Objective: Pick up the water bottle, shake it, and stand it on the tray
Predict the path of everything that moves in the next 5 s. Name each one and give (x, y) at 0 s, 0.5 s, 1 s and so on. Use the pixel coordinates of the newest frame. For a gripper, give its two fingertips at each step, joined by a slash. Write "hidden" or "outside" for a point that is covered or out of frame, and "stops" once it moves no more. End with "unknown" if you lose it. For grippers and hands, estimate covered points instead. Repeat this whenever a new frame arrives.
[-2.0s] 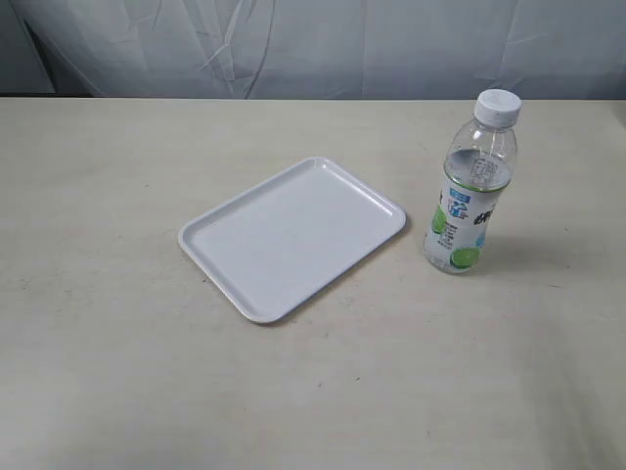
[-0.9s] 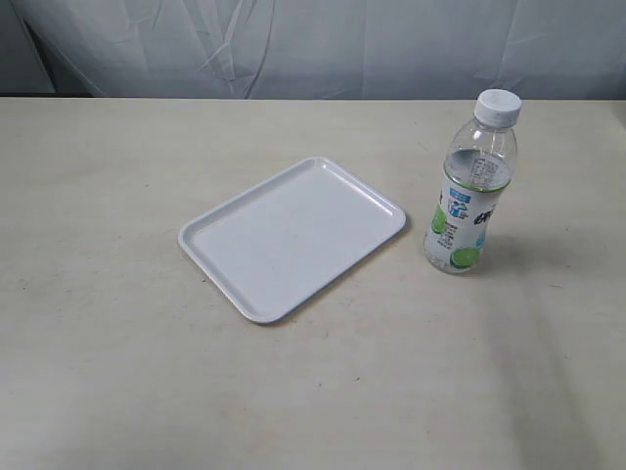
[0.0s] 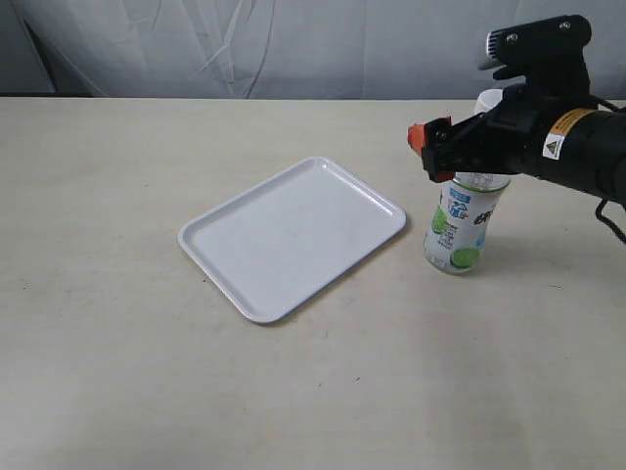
clear water bottle with white cap: (471, 186) (471, 186) (471, 186) (461, 190) (490, 107) (432, 86) (388, 151) (340, 108) (340, 185) (305, 141) (284, 171)
robot's right gripper: (414, 137)/(496, 110) (408, 170)/(484, 144) (407, 174)/(482, 148) (423, 182)/(478, 164) (455, 79)/(525, 62) (387, 73)/(459, 54) (317, 24)/outside (281, 100)/(354, 68) (254, 108)/(327, 73) (249, 182)/(314, 143) (285, 155)/(346, 115)

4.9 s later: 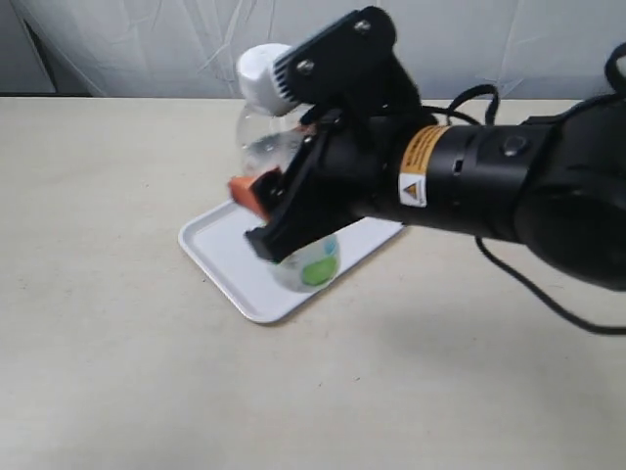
clear water bottle with white cap: (288, 172) (272, 167) (342, 135) (308, 138) (310, 116) (314, 173) (315, 168) (316, 163) stops
robot's right gripper: (238, 184)/(298, 133) (205, 175)/(275, 134) (261, 139)/(329, 114) (289, 133)/(353, 103) (262, 111)/(322, 87) (278, 166)/(331, 144) (277, 168)/(342, 144) (267, 118)/(352, 91) (359, 34)/(369, 29) (447, 4)/(454, 1) outside

